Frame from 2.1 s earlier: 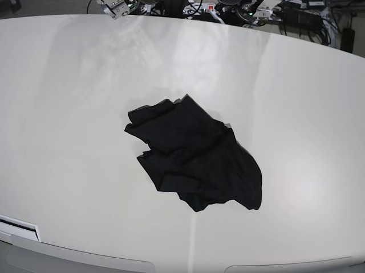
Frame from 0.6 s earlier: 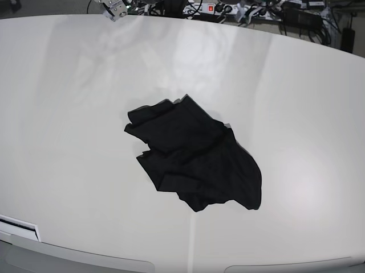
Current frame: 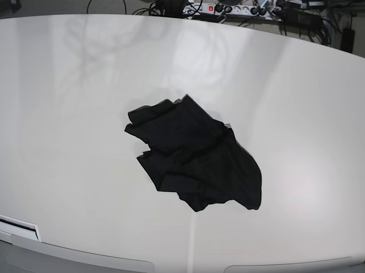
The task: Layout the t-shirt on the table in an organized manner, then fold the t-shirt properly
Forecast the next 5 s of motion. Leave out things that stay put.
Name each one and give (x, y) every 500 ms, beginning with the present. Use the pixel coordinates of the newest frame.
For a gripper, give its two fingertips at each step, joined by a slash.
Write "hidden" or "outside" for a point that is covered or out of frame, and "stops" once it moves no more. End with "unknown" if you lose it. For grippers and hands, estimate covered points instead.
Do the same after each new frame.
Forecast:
black t-shirt: (197, 155) (197, 155) (197, 155) (197, 155) (197, 155) (202, 152) (208, 140) (214, 130) (215, 129) (220, 138) (214, 156)
robot's left gripper: outside (271, 10)/(271, 10) (278, 90)/(278, 90) (253, 130)/(252, 130) (232, 153)/(216, 145) (234, 154)/(233, 153) (242, 143)/(241, 143) (246, 126)/(245, 125) (246, 126)/(245, 125) (265, 144)/(264, 143) (284, 206)/(283, 205)
robot's right gripper: outside outside (109, 74)/(108, 74) (111, 72)/(110, 73) (114, 70)/(113, 71) (121, 73)/(120, 74) (160, 98)/(137, 115) (196, 108)/(178, 121) (184, 125)/(176, 129) (173, 154)/(171, 155) (121, 189)/(119, 191)

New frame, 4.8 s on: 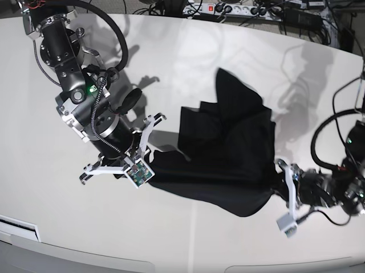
black t-shirt: (225, 153) (192, 163) (142, 146) (123, 138) (123, 138) (126, 139) (136, 146) (154, 161) (164, 167) (173, 154) (192, 133)
robot's left gripper: (275, 183)/(274, 182) (281, 212)/(280, 211) (317, 217)/(317, 217) (252, 165)/(248, 161) (201, 156)/(185, 139) (196, 147)/(196, 147) (194, 200)/(193, 200) (201, 269)/(200, 269) outside outside outside
robot's right gripper: (142, 177)/(140, 179) (99, 201)/(97, 203) (38, 208)/(35, 209) (51, 191)/(49, 192) (54, 177)/(52, 178) (54, 177)/(51, 178) (56, 164)/(54, 166) (77, 133)/(76, 135) (108, 108)/(106, 110) (181, 66)/(180, 68) (253, 62)/(252, 65)

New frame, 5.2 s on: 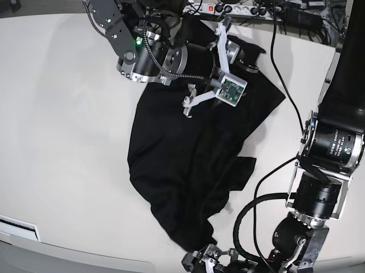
black t-shirt: (198, 126) (200, 130) (200, 130) (200, 130) (200, 130) (200, 130) (200, 130) (197, 128) (194, 128) (197, 135) (221, 141)
robot's left gripper: outside/(198, 264) (226, 250)/(221, 248) (206, 196)/(206, 196) (214, 139)/(213, 139) (263, 100)/(263, 99) (281, 55)/(280, 55) (289, 47)/(269, 48) (255, 49)/(237, 48) (233, 30)/(232, 30) (224, 72)/(223, 71) (321, 133)/(320, 132)
robot's right gripper: (260, 67)/(252, 85) (231, 93)/(216, 117) (142, 137)/(122, 151) (129, 134)/(109, 147) (129, 129)/(109, 142) (129, 126)/(109, 139) stops

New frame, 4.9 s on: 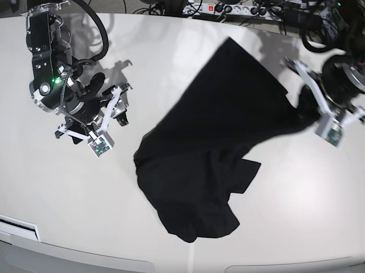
black t-shirt: (216, 138) (241, 150) (243, 158) (239, 160) (231, 145) (252, 144) (255, 143) stops
robot's left gripper: (301, 117)/(300, 116) (336, 145)/(334, 144) (360, 191)/(358, 191) (311, 155)/(310, 153) (205, 81)/(204, 79) (341, 194)/(339, 194) (364, 136)/(359, 138) outside outside/(357, 105) (339, 53)/(322, 50) (313, 51)/(294, 47)
robot's right gripper: (129, 124)/(110, 138) (156, 96)/(140, 115) (152, 94)/(135, 112) (153, 96)/(136, 113) (140, 104)/(122, 119) (140, 94)/(122, 109) (148, 94)/(131, 110) (148, 96)/(131, 112) (151, 101)/(133, 117) stops

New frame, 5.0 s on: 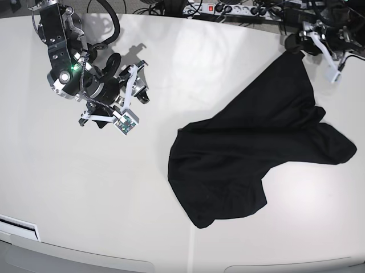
black t-shirt: (257, 143) (257, 143) (255, 146) (254, 151) (253, 156) (253, 156) (255, 154) (258, 149) (272, 125) (277, 125) (277, 125)
robot's left gripper: (313, 51)/(294, 47) (297, 59)/(277, 53) (284, 66)/(283, 66) (333, 125)/(331, 124) (359, 134)/(357, 133) (356, 122)/(355, 121) (356, 121)/(354, 121) (355, 122)/(354, 121) (354, 117)/(353, 116) stops
robot's right gripper: (150, 102)/(132, 118) (150, 102)/(132, 118) (149, 110)/(132, 127) (161, 101)/(145, 119) (212, 78)/(197, 99) (224, 119)/(204, 136) (208, 143)/(197, 154) (212, 209)/(210, 212) (270, 150)/(262, 174) (253, 154)/(244, 179) (236, 118)/(223, 139)

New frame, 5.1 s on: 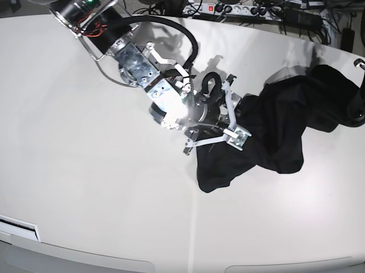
black t-shirt: (277, 125) (277, 125) (277, 125) (277, 126) (269, 126) (260, 126) (253, 127) (251, 129) (248, 132) stops
robot's left gripper: (356, 115)/(355, 114) (356, 115)/(355, 114) (356, 115)/(355, 114) (356, 115)/(355, 114) (356, 107)/(355, 106) (361, 108)/(360, 107) (362, 108)/(360, 107) outside outside stops
robot's right gripper: (241, 114)/(228, 135) (242, 130)/(233, 143) (237, 139)/(224, 157) (221, 149)/(220, 150) (162, 205)/(161, 206) (170, 196)/(169, 197) (173, 202)/(161, 214) (188, 152)/(179, 168) (183, 136)/(169, 146) (185, 124)/(172, 128) (184, 129)/(170, 133)

